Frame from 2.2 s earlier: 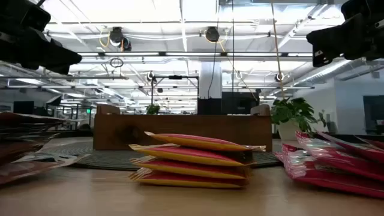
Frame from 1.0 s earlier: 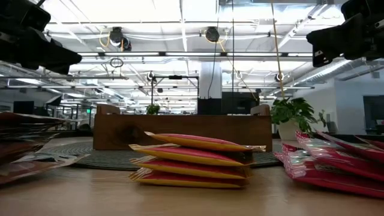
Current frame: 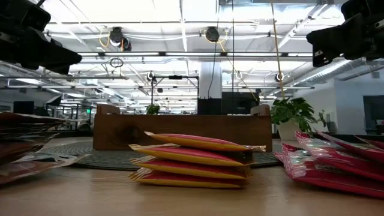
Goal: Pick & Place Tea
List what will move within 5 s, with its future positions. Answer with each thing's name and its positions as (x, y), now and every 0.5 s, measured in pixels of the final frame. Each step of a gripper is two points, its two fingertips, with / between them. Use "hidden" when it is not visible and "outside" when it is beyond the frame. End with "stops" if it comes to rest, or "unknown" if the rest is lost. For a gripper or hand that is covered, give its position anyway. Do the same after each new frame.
left gripper: (81, 58)/(66, 73) (81, 58)/(66, 73) (81, 58)/(66, 73) (81, 58)/(66, 73) (81, 58)/(66, 73) (81, 58)/(66, 73) (81, 58)/(66, 73) (81, 58)/(66, 73) (81, 58)/(66, 73) (81, 58)/(66, 73) (84, 42)/(67, 67)

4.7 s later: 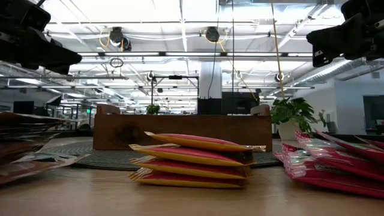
left gripper: (81, 58)/(66, 73) (85, 31)/(67, 63) (92, 72)/(69, 84) (143, 18)/(118, 39) outside outside outside outside (353, 24)/(242, 58) (366, 35)/(247, 58) (378, 46)/(251, 58)
right gripper: (307, 37)/(315, 65) (307, 37)/(315, 65) (307, 33)/(314, 63) (307, 43)/(315, 66) (310, 41)/(315, 68) (319, 38)/(319, 68) (340, 34)/(327, 66) (360, 30)/(334, 64) (371, 34)/(338, 69) (369, 52)/(336, 84) (367, 71)/(334, 99)

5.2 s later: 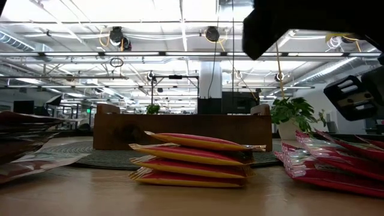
red strawberry tea packet: (371, 148) (359, 148) (347, 147) (330, 147) (325, 146) (325, 146) (327, 147) (331, 147) (335, 148) (338, 149) (339, 149)
pile of red tea packets: (342, 169) (335, 167) (328, 165) (317, 163) (314, 162) stops
left gripper: (383, 51)/(253, 58) (383, 102)/(285, 91) (383, 153)/(318, 125) (380, 167)/(319, 136) (378, 168)/(321, 138) (378, 168)/(328, 141) (378, 166)/(342, 147) (379, 163)/(355, 150) (380, 157)/(365, 148) (383, 114)/(354, 106) (380, 109)/(292, 103)
right gripper: (366, 78)/(333, 105) outside outside outside outside outside outside outside outside (367, 143)/(335, 126) (372, 129)/(341, 112)

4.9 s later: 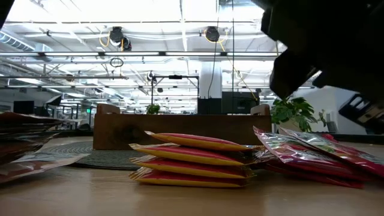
red strawberry tea packet: (338, 149) (340, 149) (349, 155) (355, 159) (353, 158) (352, 157) (355, 148) (361, 126) (369, 97) (375, 82) (366, 86)
left gripper: (383, 102)/(281, 97) (366, 135)/(336, 126) (375, 139)/(343, 149) (380, 141)/(347, 162) (365, 151)/(340, 159) (352, 157)/(336, 158) (362, 145)/(350, 141) (358, 117)/(347, 115) (340, 83)/(329, 87) (351, 57)/(323, 59) (354, 68)/(312, 69)
right gripper: (372, 129)/(341, 112) outside outside outside outside outside (354, 126)/(313, 114) outside outside outside outside

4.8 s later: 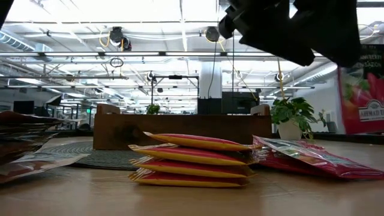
red strawberry tea packet: (371, 88) (360, 85) (353, 85) (342, 94) (332, 98) (335, 98) (327, 96) (320, 101) (258, 61) (236, 79) (231, 107)
left gripper: (351, 65)/(307, 64) (358, 73)/(320, 76) (344, 79)/(331, 79) (332, 87)/(325, 87) (324, 91)/(317, 91) (322, 92)/(316, 90) (312, 29)/(299, 33) (198, 40)/(190, 44) (134, 59)/(126, 62) (121, 62)/(112, 65) (117, 62)/(109, 66)
right gripper: outside (378, 81)/(367, 60) (377, 82)/(378, 62) (365, 62)/(353, 46) (364, 69)/(334, 51) (354, 85)/(338, 75) (342, 87)/(335, 81) (333, 92)/(327, 86) (268, 54)/(262, 50) (245, 71)/(240, 68) (239, 99)/(235, 95)

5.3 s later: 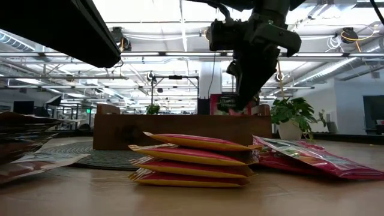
red strawberry tea packet: (231, 117) (227, 124) (227, 124) (227, 124) (227, 124) (227, 124) (225, 125) (223, 125) (221, 125) (218, 125) (216, 125)
pile of red tea packets: (312, 158) (312, 158) (312, 158) (312, 158) (312, 158) (313, 159) (304, 157) (293, 155) (281, 153) (278, 155) (276, 158)
stack of yellow and red tea packets: (193, 161) (193, 161) (193, 161) (193, 161) (193, 163) (195, 163) (191, 164) (185, 164) (179, 164) (175, 165) (170, 166)
wooden box: (182, 131) (182, 131) (182, 131) (182, 131) (182, 131) (182, 131) (181, 131) (179, 131) (177, 131) (175, 131) (172, 131)
left gripper: (117, 62)/(108, 67) (116, 62)/(107, 67) (130, 47)/(121, 51) (207, 96)/(194, 100) (205, 129)/(193, 134) (211, 140)/(194, 142) (210, 142)/(187, 142) (207, 142)/(177, 141) (203, 142)/(167, 139) (201, 141)/(162, 141) (198, 141)/(157, 144)
right gripper: (239, 110)/(236, 107) (234, 106)/(229, 102) (246, 48)/(243, 28) (303, 52)/(281, 63) (305, 59)/(285, 79) (301, 46)/(282, 76) (284, 70)/(274, 95) (265, 105)/(265, 120) (245, 140)/(257, 145) (241, 152)/(248, 149) (240, 157)/(240, 148)

